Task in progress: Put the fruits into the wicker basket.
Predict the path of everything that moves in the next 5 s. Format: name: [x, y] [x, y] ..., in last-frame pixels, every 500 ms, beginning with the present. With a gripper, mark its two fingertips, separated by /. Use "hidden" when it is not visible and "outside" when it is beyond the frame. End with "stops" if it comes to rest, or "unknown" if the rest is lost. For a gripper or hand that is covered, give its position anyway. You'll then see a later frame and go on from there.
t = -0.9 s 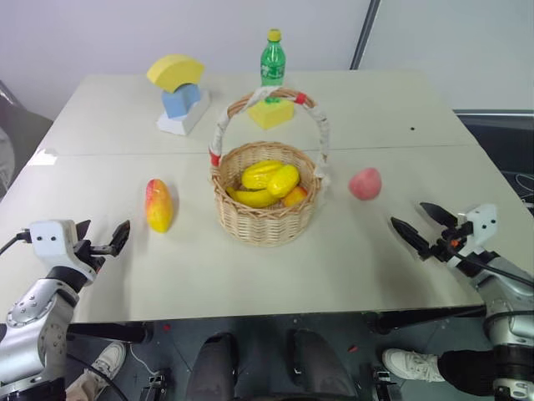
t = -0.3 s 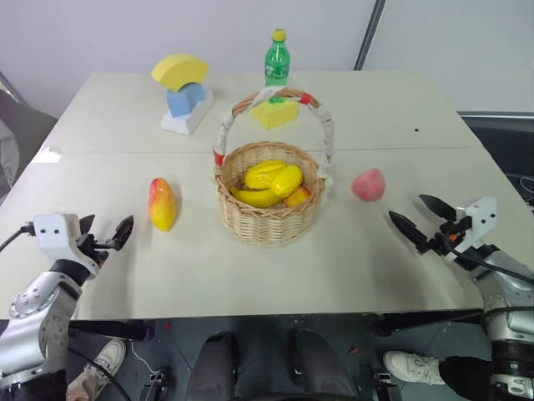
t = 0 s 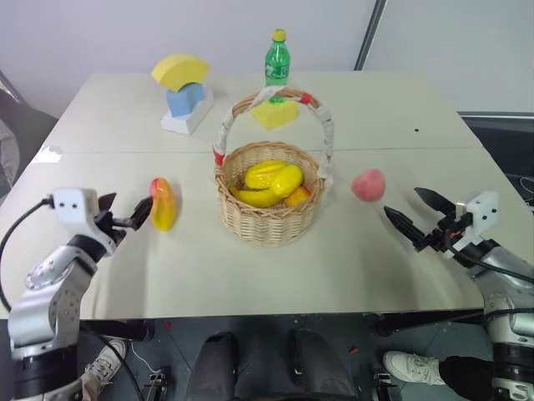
red and yellow mango: [162, 205] [163, 204] [166, 203] [163, 174] [243, 171] [258, 200] [257, 206] [257, 206] [257, 206] [257, 206] hidden
pink peach: [368, 185] [368, 185] [368, 185] [368, 185] [368, 185] [369, 185] [374, 180] [327, 175] [276, 181] [245, 183] [244, 175]
left gripper: [116, 193]/[152, 196] [144, 196]/[179, 196] [151, 202]/[182, 201] [151, 174]/[179, 180] [230, 166]/[259, 185] [248, 175]/[275, 204] [244, 179]/[270, 210] [220, 182]/[247, 211] [208, 187]/[237, 214] [226, 190]/[255, 216] [241, 190]/[270, 218]
right gripper: [384, 206]/[414, 188] [355, 208]/[376, 171] [308, 225]/[319, 176] [300, 224]/[311, 175] [319, 212]/[337, 172] [351, 183]/[380, 166] [359, 177]/[391, 166] [308, 180]/[337, 159] [271, 189]/[295, 156] [290, 180]/[315, 152] [320, 159]/[340, 147]

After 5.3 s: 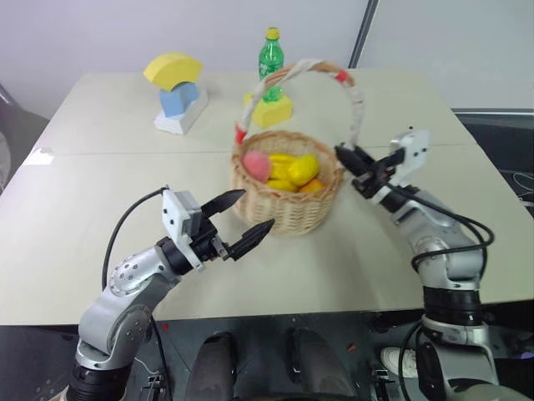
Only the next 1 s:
pink peach: [256, 167] [386, 129] [382, 130]
wicker basket: [294, 160] [414, 135] [411, 135]
left gripper: [245, 190]/[275, 220] [253, 183]/[281, 213] [210, 194]/[240, 214]
right gripper: [335, 147]/[350, 145] [452, 140]/[459, 134] [435, 173]/[461, 166]

